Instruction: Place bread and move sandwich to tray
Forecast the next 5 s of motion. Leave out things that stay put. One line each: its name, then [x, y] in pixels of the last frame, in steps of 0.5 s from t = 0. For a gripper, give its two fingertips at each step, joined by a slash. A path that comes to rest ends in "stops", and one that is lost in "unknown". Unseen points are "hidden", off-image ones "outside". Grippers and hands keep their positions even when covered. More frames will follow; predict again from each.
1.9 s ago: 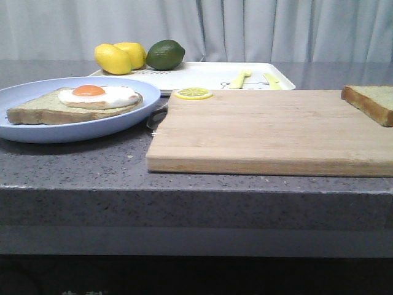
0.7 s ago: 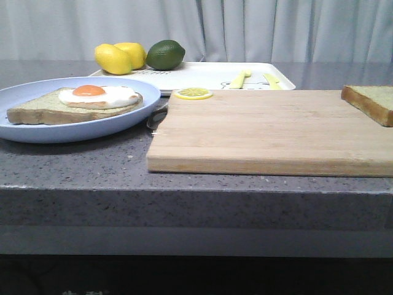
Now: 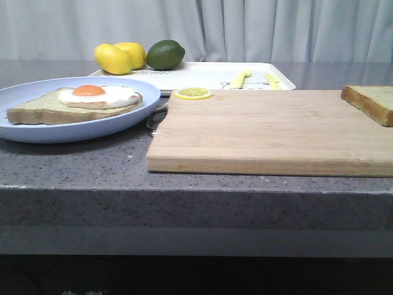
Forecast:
plain bread slice: [375, 103] [375, 103] [375, 103] [375, 103] [375, 103] [375, 103] [375, 103] [371, 103] [365, 67] hidden [75, 45]

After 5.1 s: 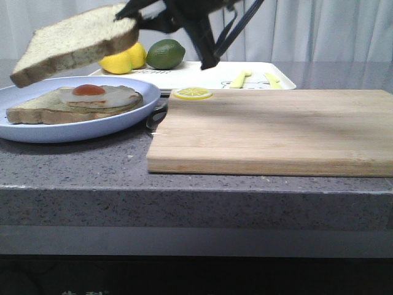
plain bread slice: [75, 45] [65, 81] [64, 90] [64, 90] [64, 90] [64, 90] [64, 90] [63, 90] [61, 89] [58, 83] [60, 45]
light blue plate: [72, 111] [72, 111] [72, 111] [72, 111] [72, 111] [72, 111] [72, 111] [72, 111] [69, 111] [66, 106] [69, 69]
bread slice with fried egg: [76, 106] [76, 106] [76, 106] [76, 106] [76, 106] [76, 106] [76, 106] [76, 106] [73, 106] [71, 103] [75, 67]
right gripper: [115, 17]/[127, 26] [106, 44]/[122, 67] [141, 26]/[156, 53] [217, 9]/[220, 18] outside outside outside outside outside outside outside

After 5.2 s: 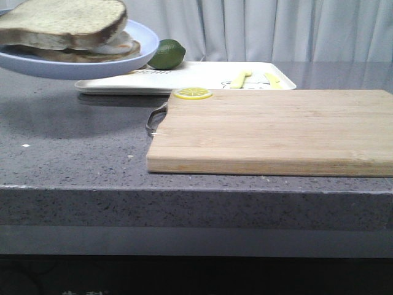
plain bread slice: [62, 23] [138, 33] [149, 42] [161, 51] [166, 53] [171, 56] stops
light blue plate: [71, 47] [142, 53] [153, 60] [165, 68] [170, 70] [175, 72] stops
bread slice with fried egg: [77, 45] [148, 48] [158, 56] [168, 64] [173, 66] [177, 68] stops
left gripper: outside [90, 35]/[80, 42] [106, 46]/[96, 53] [121, 57]/[112, 63] [128, 59]/[118, 66] [134, 61]/[124, 69] [129, 45]/[120, 52] [119, 24]/[113, 28] outside outside outside

